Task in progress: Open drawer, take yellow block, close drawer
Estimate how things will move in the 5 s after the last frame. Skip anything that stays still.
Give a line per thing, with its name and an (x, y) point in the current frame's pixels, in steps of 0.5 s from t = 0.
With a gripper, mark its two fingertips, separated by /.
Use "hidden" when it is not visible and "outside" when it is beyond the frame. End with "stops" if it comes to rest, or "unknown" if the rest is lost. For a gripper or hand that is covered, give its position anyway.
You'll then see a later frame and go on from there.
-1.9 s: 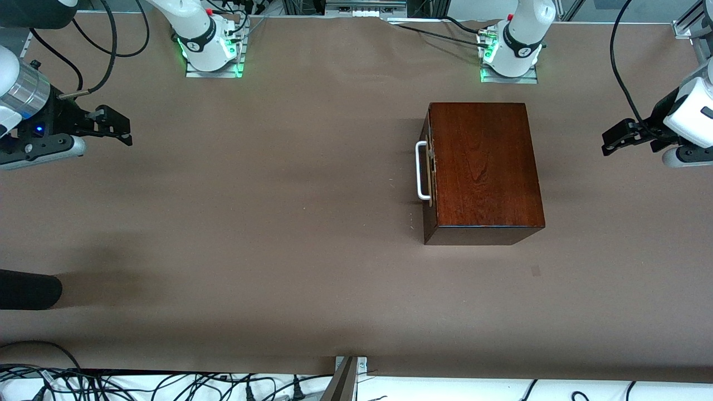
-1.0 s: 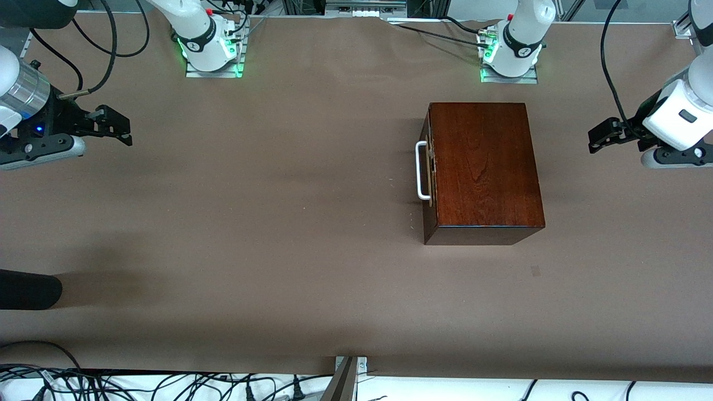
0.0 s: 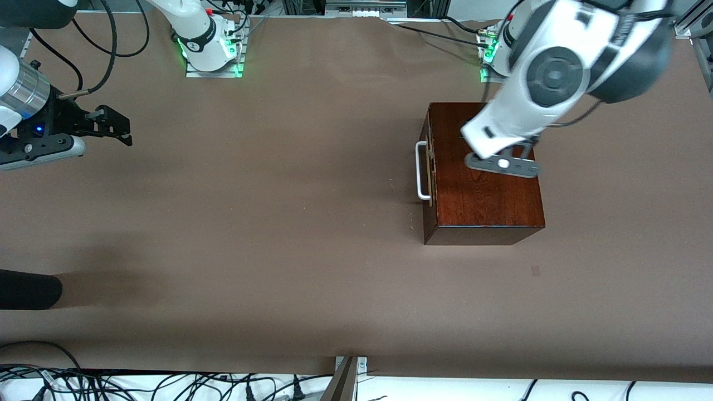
yellow block: hidden hidden hidden hidden (428, 166) (412, 166) (399, 168) stops
wooden drawer with white handle: (476, 172) (476, 172) (476, 172) (475, 172) (460, 172) (442, 172) (430, 172) stops
robot's left gripper: (473, 138)/(513, 144) (397, 151)/(431, 158) (392, 164)/(423, 167) (390, 167)/(419, 169) (374, 171)/(404, 171) (353, 171)/(384, 171) (341, 171)/(372, 172) (351, 163)/(385, 162) (445, 168)/(487, 161) (536, 160)/(583, 159) (595, 164)/(642, 164)
robot's right gripper: (83, 152)/(128, 142) (83, 152)/(128, 142) (82, 152)/(127, 142) (82, 151)/(127, 142) (82, 151)/(127, 142) (81, 151)/(126, 142) (81, 151)/(126, 142) (81, 152)/(126, 143) (86, 153)/(130, 144) (159, 147)/(200, 129) (246, 140)/(277, 116)

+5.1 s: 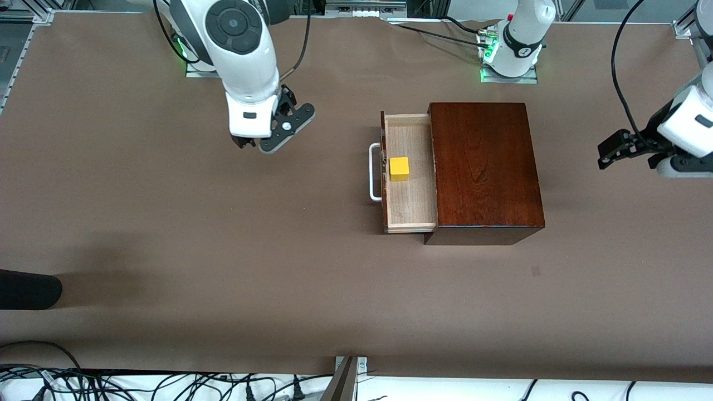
yellow block: (399, 168) (399, 168) (399, 168) (399, 168) (399, 168) (399, 168) (399, 168) (399, 168) (400, 154) (369, 147) (281, 190)
robot's left gripper: (601, 164)/(648, 164) (600, 146)/(647, 145) (595, 146)/(641, 146) (598, 146)/(644, 146) (596, 146)/(643, 146) (596, 146)/(643, 146) (599, 145)/(647, 145) (599, 145)/(646, 145) (599, 145)/(646, 145) (585, 143)/(632, 145) (505, 130)/(543, 145)
robot's right gripper: (252, 142)/(282, 118) (332, 154)/(349, 123) (381, 158)/(388, 128) (395, 158)/(394, 129) (396, 169)/(396, 140) (401, 177)/(401, 148) (401, 180)/(401, 152) (401, 176)/(401, 160) (402, 166)/(404, 148) (371, 151)/(378, 132) (247, 212)/(265, 193)

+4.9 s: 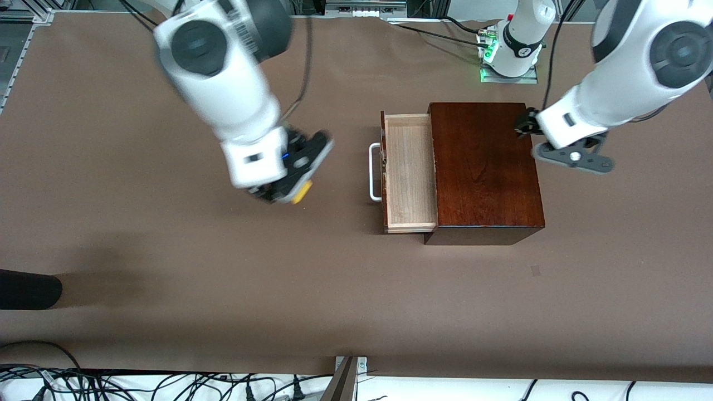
yellow block: (299, 190) (221, 190) (189, 190) (193, 189) (194, 188) (199, 192) (203, 197) stops
wooden drawer with white handle: (429, 172) (429, 172) (429, 172) (429, 172) (432, 172) (442, 172) (453, 172) (476, 172) stops
robot's left gripper: (519, 133)/(559, 144) (447, 117)/(473, 146) (365, 98)/(380, 131) (356, 127)/(356, 160) (362, 148)/(357, 178) (367, 153)/(361, 183) (390, 154)/(386, 184) (414, 164)/(413, 195) (408, 168)/(407, 200) (434, 156)/(444, 193) (501, 157)/(533, 186)
robot's right gripper: (281, 199)/(297, 179) (178, 201)/(200, 187) (172, 197)/(192, 190) (183, 194)/(201, 190) (184, 190)/(201, 188) (192, 199)/(209, 198) (194, 200)/(211, 199) (176, 200)/(206, 198) (136, 168)/(173, 165) (107, 148)/(148, 144) (89, 142)/(131, 135)

